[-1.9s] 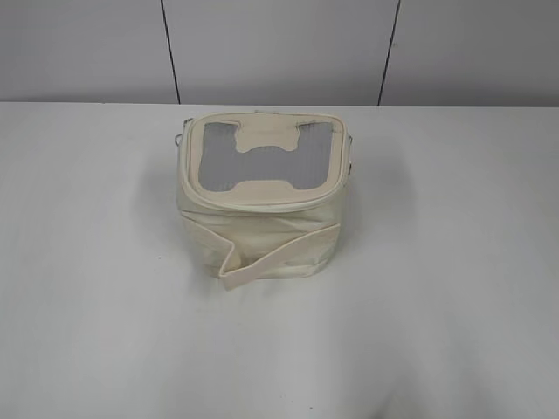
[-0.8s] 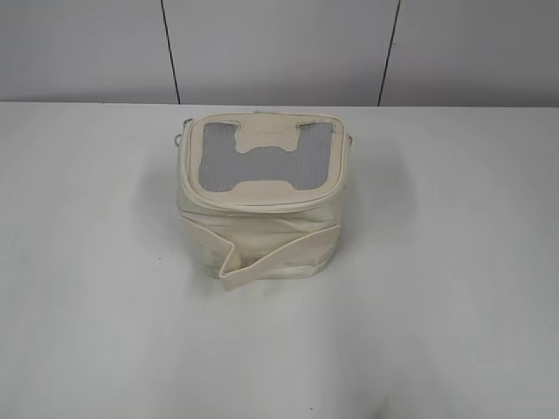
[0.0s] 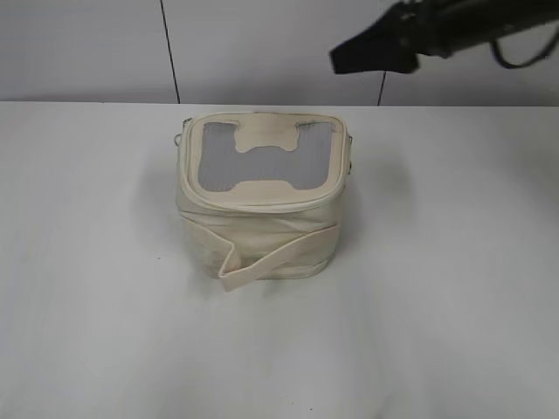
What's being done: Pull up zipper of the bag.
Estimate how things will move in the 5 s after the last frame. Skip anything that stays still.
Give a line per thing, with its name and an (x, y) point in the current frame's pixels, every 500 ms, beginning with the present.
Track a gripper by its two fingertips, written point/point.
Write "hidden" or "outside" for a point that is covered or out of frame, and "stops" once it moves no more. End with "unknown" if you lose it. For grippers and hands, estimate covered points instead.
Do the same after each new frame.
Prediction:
metal ring zipper pull: (181, 134) (181, 134) (181, 134) (181, 134) (181, 134) (181, 134) (179, 135) (163, 147) (188, 207) (235, 231) (249, 232)
robot's left gripper: outside outside outside (67, 92)/(77, 94) (140, 133)/(147, 154) (182, 131)/(190, 154) (195, 154)/(195, 154) (157, 162)/(157, 162) (158, 236)/(158, 236) (263, 250)/(263, 250) (160, 158)/(175, 172)
robot's right gripper: (327, 57)/(345, 46) (233, 102)/(247, 93) (229, 127)/(231, 126) (229, 127)/(231, 126) (229, 127)/(231, 126) (228, 127)/(230, 126) (228, 126)/(230, 125) (228, 124)/(230, 124) (228, 122)/(230, 122) (229, 121)/(233, 121) (320, 60)/(334, 65)

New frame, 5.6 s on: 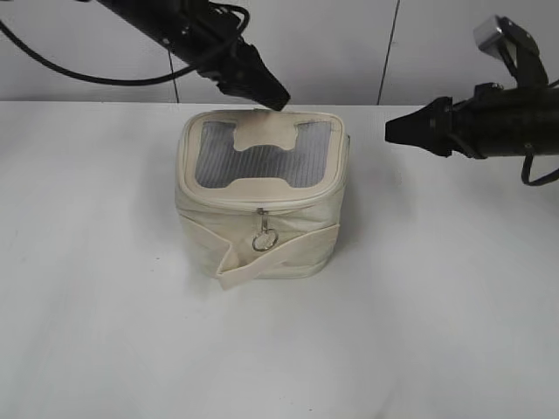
metal ring zipper pull: (265, 233) (266, 232) (268, 230) (269, 230) (270, 230) (270, 231) hidden hidden (284, 229) stops
metal ring zipper pull: (348, 155) hidden hidden hidden (352, 156) (351, 187) hidden hidden (316, 224) stops
robot's left gripper: (277, 96)/(285, 107) (291, 129)/(292, 131) (291, 129)/(292, 130) (291, 128)/(292, 130) (291, 128)/(292, 130) (291, 129)/(292, 130) (293, 123)/(295, 124) (273, 90)/(283, 92) (189, 59)/(196, 60) outside outside
robot's right gripper: (391, 129)/(413, 130) (367, 171)/(393, 169) (338, 189)/(363, 181) (337, 173)/(359, 166) (345, 168)/(346, 168) (369, 210)/(370, 210) (223, 257)/(224, 257) (293, 277)/(322, 267) (481, 279)/(516, 276) outside outside

